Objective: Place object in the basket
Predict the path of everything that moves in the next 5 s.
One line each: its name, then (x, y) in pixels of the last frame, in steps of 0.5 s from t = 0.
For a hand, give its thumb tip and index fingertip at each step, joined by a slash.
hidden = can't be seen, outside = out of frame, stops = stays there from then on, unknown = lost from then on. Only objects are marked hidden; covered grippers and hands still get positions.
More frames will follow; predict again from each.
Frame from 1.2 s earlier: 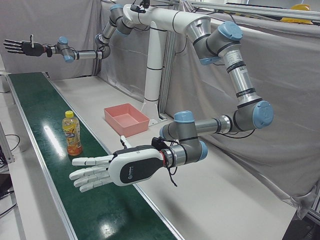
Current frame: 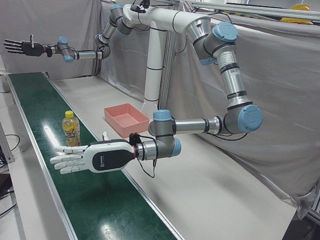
yellow-capped drink bottle: (72, 134) (72, 134) (72, 134) (72, 133) (71, 133) (72, 132) (78, 126) (89, 115) (100, 104) (111, 100) (123, 102)
right robot hand: (105, 132)/(54, 149) (102, 132)/(52, 148) (98, 129)/(50, 144) (94, 125)/(47, 137) (90, 120)/(45, 131) (83, 118)/(52, 124) (84, 114)/(67, 115) (94, 105)/(79, 106) (104, 96)/(91, 96) (115, 93)/(104, 93) (126, 95)/(117, 95)

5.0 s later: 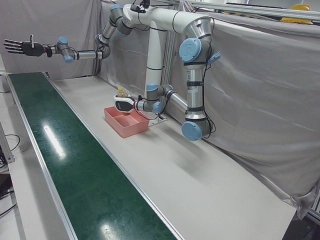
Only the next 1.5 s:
yellow-capped drink bottle: (123, 102) (125, 107) (128, 112) (130, 116)
right robot hand: (126, 95)/(117, 95) (131, 98)/(117, 100) (136, 101)/(118, 104) (141, 104)/(118, 108)

